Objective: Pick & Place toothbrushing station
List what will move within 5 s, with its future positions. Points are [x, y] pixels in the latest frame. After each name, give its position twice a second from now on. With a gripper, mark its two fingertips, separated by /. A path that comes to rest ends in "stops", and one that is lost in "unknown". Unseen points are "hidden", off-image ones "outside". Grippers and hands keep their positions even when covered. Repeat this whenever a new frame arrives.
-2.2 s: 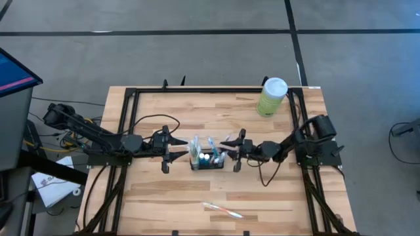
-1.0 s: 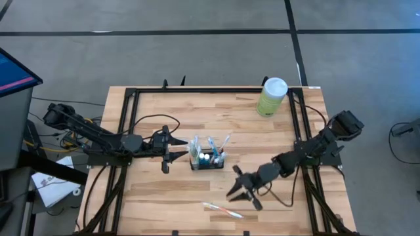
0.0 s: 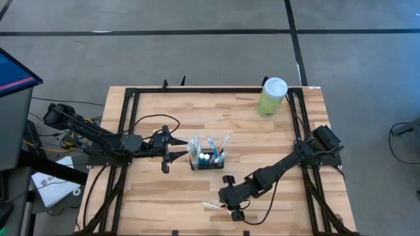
orange and white wrapped toothbrush: [222, 210] [222, 210] [222, 210] [222, 210] [222, 210] [222, 210] [222, 209] [221, 206] [220, 195] [223, 184] [227, 168]
robot's right gripper: [222, 207]/[221, 203] [219, 209]/[218, 205] [218, 211]/[216, 202] [218, 211]/[217, 205] [219, 211]/[218, 205] [220, 209]/[220, 206] [221, 207]/[221, 207] [219, 206]/[219, 206] [219, 195]/[219, 195] [221, 184]/[221, 184] [228, 171]/[228, 171]

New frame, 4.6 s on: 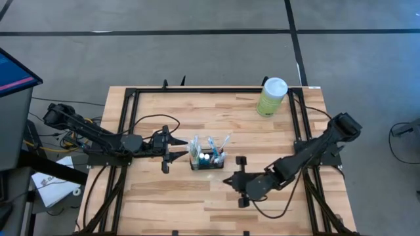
orange and white wrapped toothbrush: [224, 182] [227, 164] [231, 147] [229, 141] [224, 142] [220, 143] [220, 144] stops
robot's right gripper: [223, 182]/[223, 182] [229, 168]/[229, 168] [232, 148]/[232, 148] [230, 137]/[230, 137] [221, 139]/[221, 139] [219, 142]/[219, 142] [219, 146]/[219, 146] [223, 146]/[223, 146] stops

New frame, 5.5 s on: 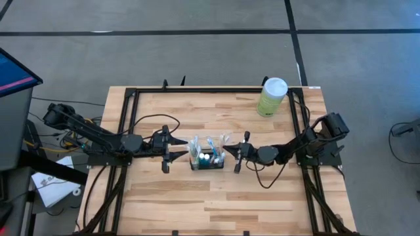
robot's left gripper: [188, 143]/[188, 151] [188, 143]/[188, 151] [188, 143]/[188, 151] [188, 143]/[188, 151] [188, 142]/[188, 150] [177, 132]/[178, 140] [165, 128]/[167, 135] [163, 126]/[165, 133] stops
robot's right gripper: [223, 147]/[223, 147] [224, 149]/[224, 149] [221, 151]/[221, 151] [224, 150]/[224, 150] [228, 146]/[228, 145] [241, 135]/[241, 135] [252, 126]/[252, 126] [264, 125]/[264, 124] [271, 122]/[271, 122] [268, 128]/[268, 128] [267, 128]/[267, 128]

